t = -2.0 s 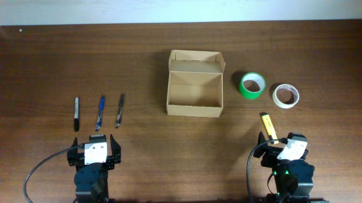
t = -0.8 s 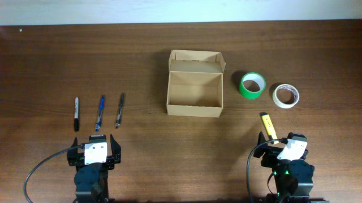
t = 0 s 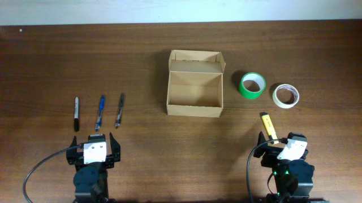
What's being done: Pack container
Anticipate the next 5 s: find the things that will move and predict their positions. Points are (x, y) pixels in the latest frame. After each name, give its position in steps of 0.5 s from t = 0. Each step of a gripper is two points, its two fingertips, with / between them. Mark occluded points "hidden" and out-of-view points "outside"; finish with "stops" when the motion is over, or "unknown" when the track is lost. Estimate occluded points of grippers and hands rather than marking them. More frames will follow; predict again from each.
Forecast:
green tape roll: (252, 86) (252, 86) (252, 86) (252, 86) (252, 86) (252, 86) (252, 87) (238, 68) (222, 45) (191, 81) (186, 83)
robot's left gripper: (77, 137)/(110, 134) (78, 139)/(110, 136) (78, 136)/(110, 134) (85, 132)/(116, 131) (92, 119)/(122, 121) (100, 131)/(127, 133) (101, 134)/(128, 137) stops
robot's right gripper: (262, 134)/(290, 139) (262, 127)/(292, 129) (269, 85)/(303, 85) (255, 72)/(283, 77) (263, 78)/(286, 85) (258, 84)/(278, 90) (261, 91)/(264, 92) (263, 90)/(264, 90) (234, 43)/(234, 43) (201, 75)/(201, 75) (195, 78)/(195, 78)

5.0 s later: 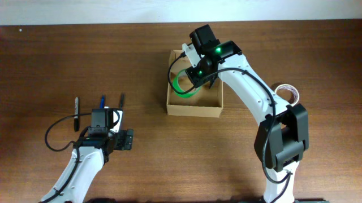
green tape roll: (186, 83) (185, 87) (185, 91) stops
white tape roll: (286, 96) hidden hidden (286, 96) (286, 96) (286, 96) (286, 97) (284, 97) (258, 87) (196, 68) (190, 76)
robot's right gripper: (195, 78)/(195, 78) (192, 87)/(196, 84) (191, 79)/(197, 76) (291, 41)/(308, 41) (293, 95)/(305, 101) (298, 101)/(308, 108) (294, 101)/(301, 106) (295, 107)/(296, 107) (276, 81)/(276, 81) (194, 62)/(195, 62) (192, 81)/(192, 80)

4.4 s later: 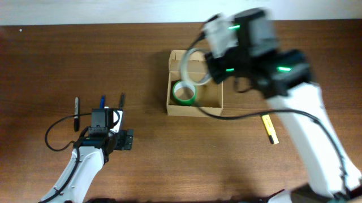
white tape roll: (197, 67) (191, 75) (186, 83) (182, 86) (182, 86) (183, 87) (186, 85) (187, 85) (184, 87) stops
robot's right gripper: (206, 58)/(207, 58) (191, 82)/(192, 81) (191, 73)/(191, 73) (189, 79)/(189, 79) (189, 80)/(190, 80) (190, 81)/(190, 81) (195, 79)/(196, 78) (192, 77)/(192, 77) (191, 83)/(194, 80) (190, 67)/(199, 60) (278, 54)/(297, 52)

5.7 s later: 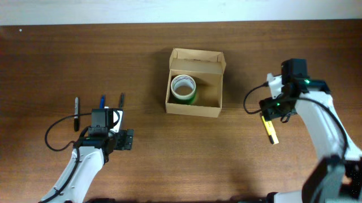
yellow highlighter: (270, 128) (270, 128) (269, 112) (252, 91) (206, 70) (199, 91) (197, 94) (195, 97) (194, 100) (195, 104) hidden
robot's right gripper: (265, 115)/(285, 109) (264, 124)/(280, 120) (269, 127)/(270, 127) (271, 53)/(272, 53) (203, 67)/(203, 66) (197, 93)/(197, 92) (193, 93)/(193, 92) (193, 98)/(193, 97) (192, 102)/(192, 101) (192, 108)/(193, 102) (191, 90)/(194, 80)

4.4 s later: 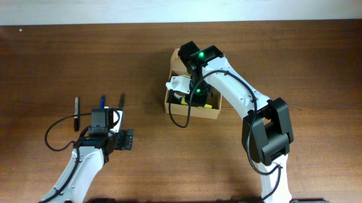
black and grey marker: (76, 114) (76, 114) (76, 114) (76, 114) (76, 114) (76, 114) (76, 114) (77, 114) (79, 113) (76, 83) (149, 65)
robot's left gripper: (101, 134)/(128, 137) (101, 134)/(128, 137) (101, 128)/(127, 130) (106, 121)/(132, 124) (100, 109)/(129, 110) (44, 103)/(78, 97) (67, 116)/(92, 112) (69, 113)/(92, 110) (81, 113)/(81, 113) (78, 91)/(78, 91) (151, 53)/(151, 53)
robot's right gripper: (192, 108)/(193, 103) (190, 97)/(192, 89) (263, 33)/(291, 23) (320, 52)/(353, 63) (312, 61)/(342, 73) stops

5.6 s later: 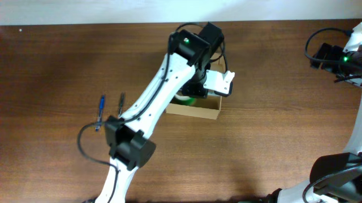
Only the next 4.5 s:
blue pen: (100, 113) (100, 113) (100, 113) (100, 113) (100, 113) (100, 113) (100, 113) (101, 113) (100, 74) hidden
robot's left gripper: (202, 93)/(202, 93) (199, 100)/(199, 100) (199, 96)/(198, 103) (189, 62)/(190, 72) (103, 85)/(115, 90) (92, 110)/(107, 110) (95, 112)/(106, 112) (102, 115)/(102, 115) (100, 74)/(101, 75) (174, 76)/(174, 77)

